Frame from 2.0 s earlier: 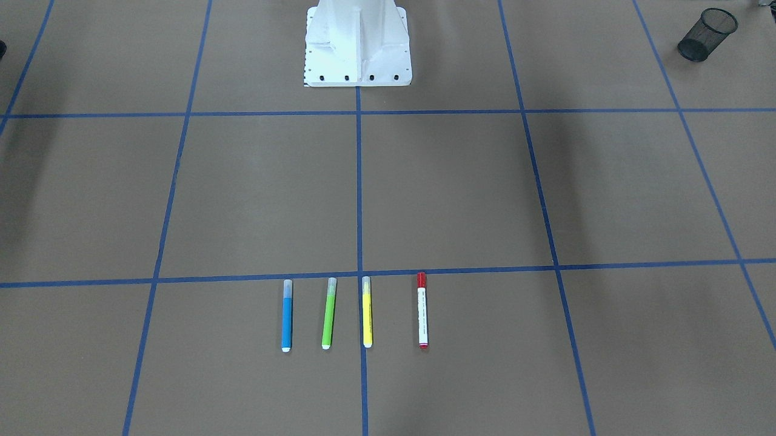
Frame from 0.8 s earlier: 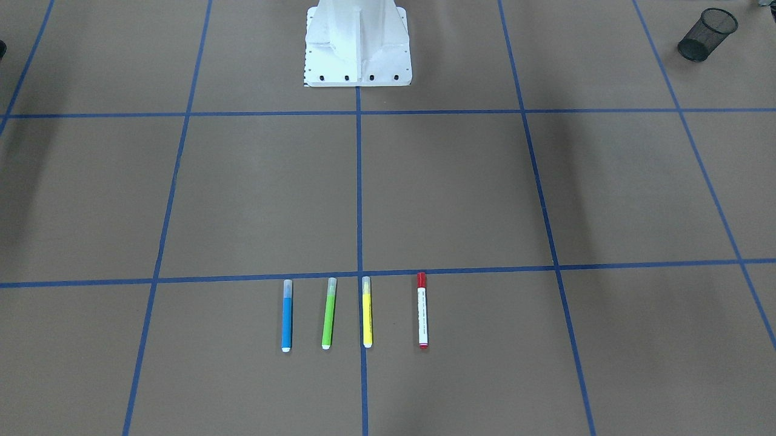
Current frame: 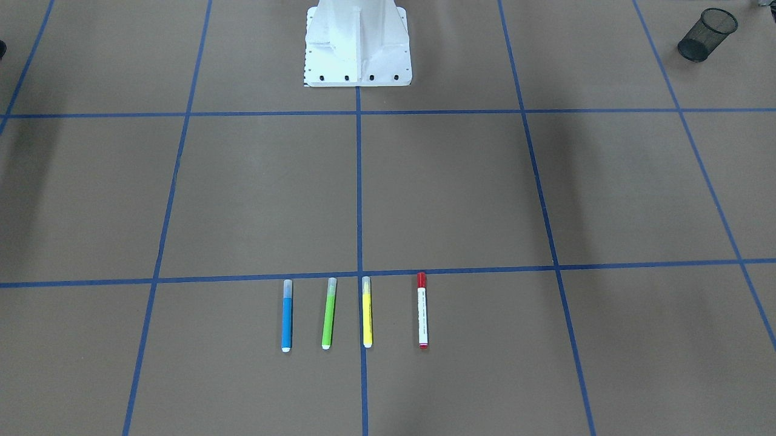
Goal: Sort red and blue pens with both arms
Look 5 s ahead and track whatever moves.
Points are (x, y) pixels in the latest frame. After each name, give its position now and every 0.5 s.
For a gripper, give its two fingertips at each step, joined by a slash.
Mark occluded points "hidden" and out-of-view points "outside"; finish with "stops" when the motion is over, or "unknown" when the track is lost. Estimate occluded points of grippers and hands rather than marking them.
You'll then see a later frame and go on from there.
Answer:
white marker with red cap: (422, 310) (422, 310) (422, 310) (422, 310) (422, 310) (422, 310) (422, 310) (422, 310) (422, 310) (428, 312) (437, 316)
robot's left gripper: outside outside (740, 237)/(686, 230) (561, 253)/(511, 248) (471, 278)/(423, 277) (442, 287)/(399, 285) (437, 290)/(400, 289) (432, 290)/(407, 289) (427, 289)/(410, 289) stops
robot's right gripper: outside outside outside outside outside (80, 253)/(28, 254) (117, 259)/(66, 260) (127, 259)/(76, 260) stops

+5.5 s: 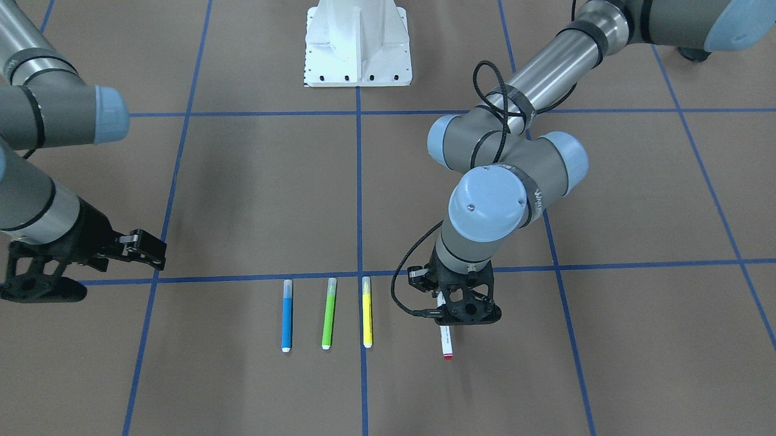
white marker with red cap: (445, 320) (509, 327) (563, 302) (584, 286) (588, 281) (589, 282) (601, 278) (629, 268) (657, 257) (703, 220) (732, 193)
blue marker: (287, 316) (287, 316) (287, 316) (287, 316) (287, 316) (287, 316) (276, 315) (248, 311) (219, 308) (167, 290) (115, 263)
robot's left gripper: (443, 292)/(434, 292) (497, 299)/(489, 300) (556, 275)/(548, 277) (577, 251)/(568, 253) (578, 249)/(570, 251) (579, 250)/(571, 251) (579, 250)/(571, 251) (590, 250)/(581, 252) (637, 233)/(628, 234) (696, 193)/(687, 194) (755, 140)/(746, 141)
robot's right gripper: (161, 265)/(108, 267) (247, 284)/(197, 284) (278, 295)/(230, 295) (301, 294)/(257, 296) (306, 298)/(268, 300) (302, 299)/(275, 300) (294, 299)/(285, 300) (298, 300)/(289, 301) (250, 291)/(240, 293) (164, 274)/(153, 276) (128, 240)/(117, 242)

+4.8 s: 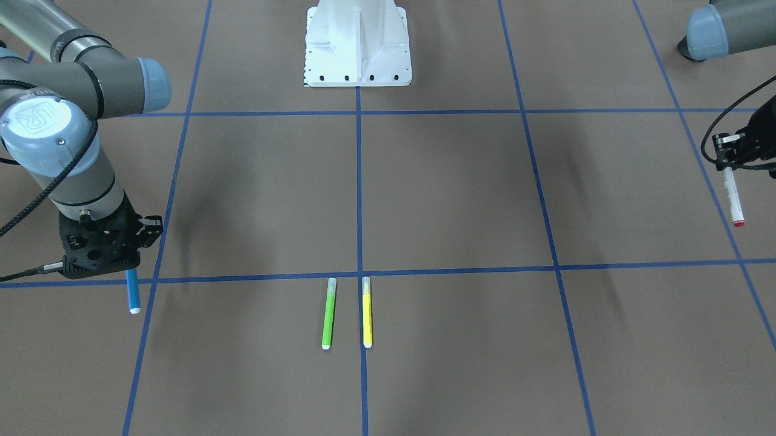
white marker with red cap: (732, 193) hidden hidden hidden (752, 5) (747, 4) (737, 4) (727, 3) (719, 7) (715, 16) (710, 25)
blue marker: (132, 276) (98, 249) (65, 221) (44, 204) (37, 196) (34, 192) (34, 192) (34, 192) (34, 191) hidden hidden
robot's left gripper: (727, 167)/(718, 168) outside/(775, 110) outside outside/(775, 21) outside outside outside outside outside outside/(737, 3) outside
robot's right gripper: (140, 258)/(129, 260) (115, 219)/(104, 221) (74, 194)/(62, 196) (50, 184)/(38, 185) (42, 174)/(30, 174) (47, 170)/(35, 171) (46, 170)/(35, 171) (46, 170)/(35, 171) (46, 170)/(34, 171) (44, 170)/(32, 171) (9, 162)/outside

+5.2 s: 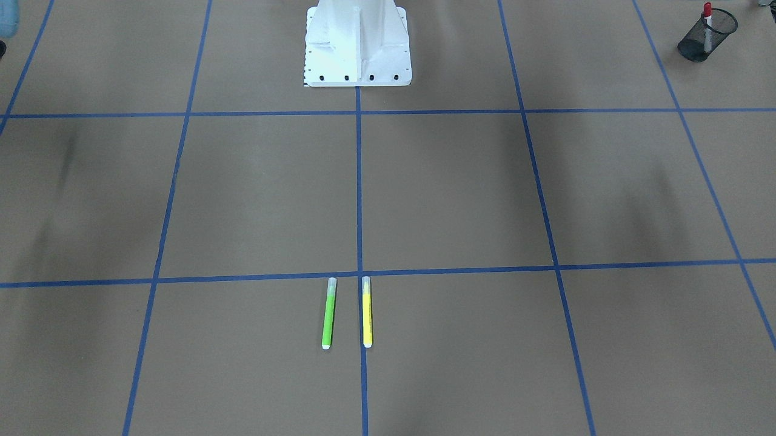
robot's left gripper: outside outside outside outside/(772, 143) outside/(752, 153) outside/(737, 161) (769, 156)/(726, 164) stops

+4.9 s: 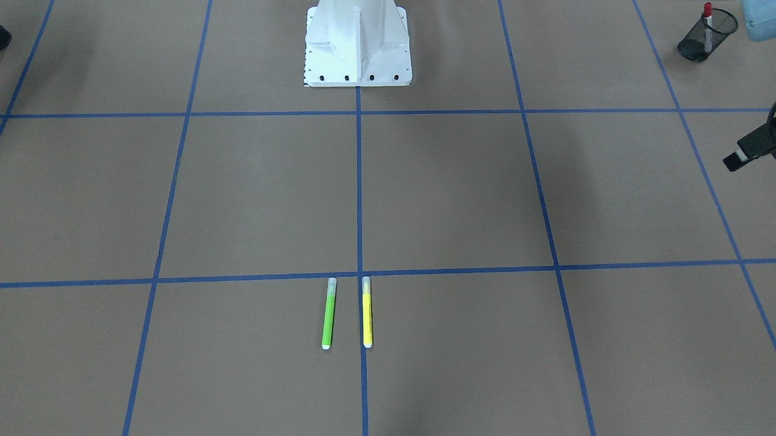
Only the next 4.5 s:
robot's left gripper: (771, 158)/(727, 167) outside/(736, 162) outside/(741, 163) outside/(729, 170) outside/(735, 160) outside/(763, 141) outside stops

